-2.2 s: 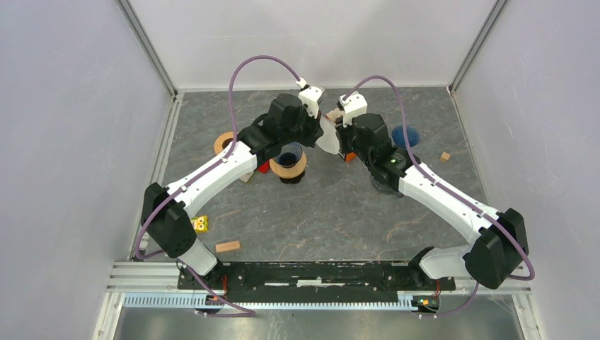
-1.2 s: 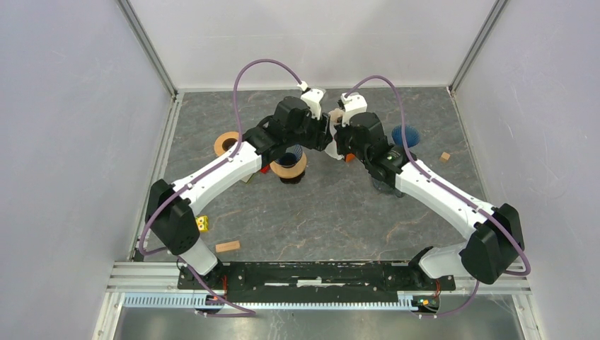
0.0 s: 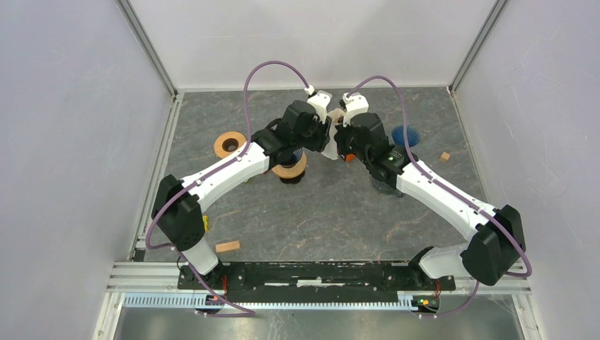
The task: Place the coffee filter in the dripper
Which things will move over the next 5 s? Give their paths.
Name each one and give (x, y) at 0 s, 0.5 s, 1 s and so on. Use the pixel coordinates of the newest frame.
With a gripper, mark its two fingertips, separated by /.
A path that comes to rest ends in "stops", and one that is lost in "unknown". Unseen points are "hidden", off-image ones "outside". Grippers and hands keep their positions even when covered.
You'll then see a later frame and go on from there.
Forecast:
white paper coffee filter: (329, 142) (327, 141) (325, 139) (323, 139) (318, 140) (298, 144) (285, 150) stops
robot's left gripper: (320, 135)/(328, 139) (322, 135)/(323, 135) (320, 134)/(320, 134) (317, 138)/(317, 138) (312, 138)/(312, 138) (302, 136)/(302, 136) (283, 146)/(283, 146) (287, 152)/(287, 152) stops
robot's right gripper: (336, 136)/(336, 136) (337, 137)/(337, 137) (337, 136)/(337, 136) (335, 137)/(337, 136) (332, 139)/(335, 137) (315, 142)/(326, 134) (303, 149)/(311, 137) (299, 174)/(300, 154) (290, 184)/(286, 164) stops

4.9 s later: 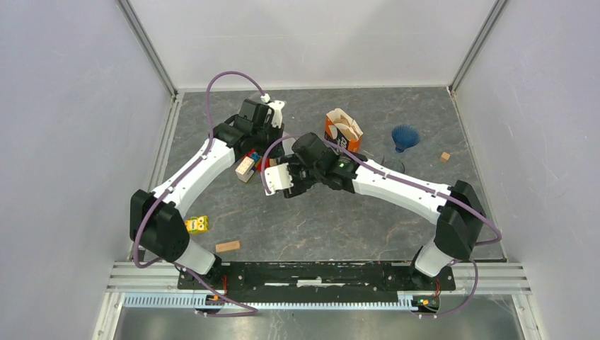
robot's left gripper: (283, 154)/(283, 154) (280, 153)/(283, 153) (276, 149)/(283, 151) (266, 144)/(280, 148) (265, 148)/(280, 152) (267, 147)/(282, 152) (268, 149)/(283, 154) (268, 149)/(282, 155) (267, 148)/(282, 155) (266, 142)/(284, 149) (262, 138)/(281, 145)

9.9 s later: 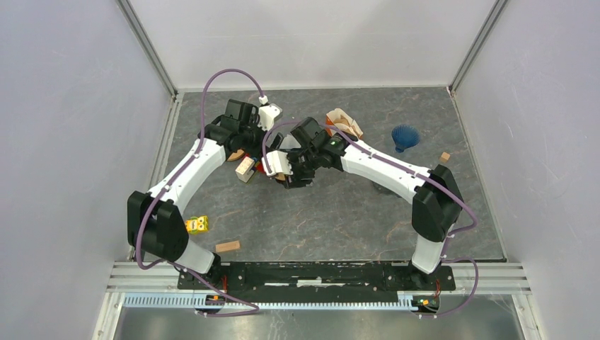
glass coffee server: (388, 178) (388, 178) (388, 178) (388, 178) (388, 178) (388, 179) (379, 183) (365, 188) stops
wooden ring holder: (230, 146) (230, 146) (230, 146) (230, 146) (230, 146) (230, 146) (230, 146) (229, 142) (228, 134) (226, 126) (285, 116)
robot's left gripper: (256, 143)/(275, 157) (256, 142)/(275, 156) (257, 136)/(276, 150) (257, 122)/(279, 133) (259, 118)/(280, 130) (249, 121)/(271, 130) (206, 136)/(227, 136) (209, 139)/(228, 140) (216, 148)/(227, 148) (213, 128)/(222, 129) (271, 106)/(281, 112)
robot's right gripper: (292, 186)/(287, 167) (293, 184)/(288, 162) (294, 175)/(291, 149) (333, 153)/(340, 128) (389, 161)/(405, 146) (396, 170)/(404, 164) (386, 169)/(387, 169) (366, 176)/(367, 174) (363, 182)/(369, 174) (361, 157)/(373, 141) (368, 141)/(384, 124)

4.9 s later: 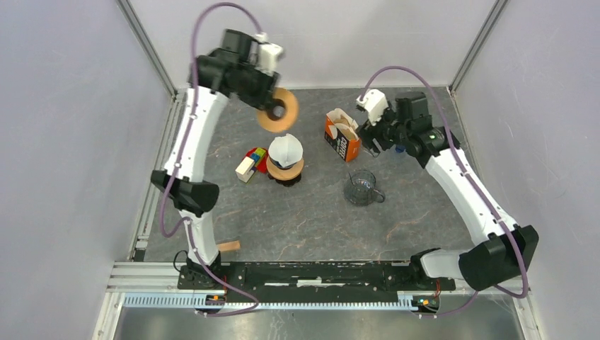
wooden ring holder: (277, 110) (344, 163) (356, 175) (358, 177) stops
robot's left gripper: (261, 102)/(271, 107) (334, 148)/(340, 157) (347, 162)/(353, 171) (352, 159)/(358, 168) (352, 164)/(358, 172) (352, 161)/(359, 170) (352, 158)/(361, 171) (346, 133)/(359, 151) (301, 154)/(316, 177) (272, 141)/(293, 163) (270, 139)/(291, 159)
robot's right gripper: (364, 142)/(379, 125) (409, 151)/(430, 143) (411, 157)/(432, 149) (404, 165)/(424, 157) (405, 166)/(424, 156) (404, 166)/(424, 157) (404, 166)/(424, 157) (396, 165)/(415, 154) (370, 144)/(384, 130) (346, 123)/(355, 114) (369, 127)/(381, 117)

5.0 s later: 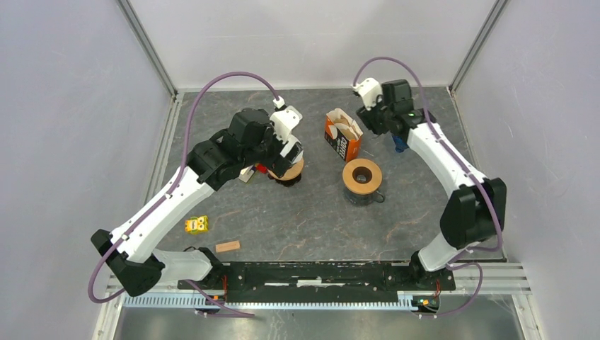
blue cone dripper: (405, 138) hidden hidden hidden (384, 138) (367, 160) (364, 168) (364, 169) (364, 170) (364, 170) hidden
robot's left gripper: (270, 139)/(291, 159) (271, 138)/(292, 158) (270, 138)/(292, 158) (279, 126)/(302, 143) (299, 121)/(323, 131) (301, 123)/(325, 131) (313, 129)/(335, 138) (335, 148)/(353, 157) (355, 154)/(365, 159) (363, 162)/(363, 162) (362, 164)/(362, 164)
robot's right gripper: (370, 127)/(382, 117) (387, 151)/(400, 138) (395, 156)/(401, 149) (402, 143)/(402, 143) (382, 154)/(382, 154) (368, 176)/(368, 176) (371, 178)/(371, 178) (370, 181)/(370, 181) stops

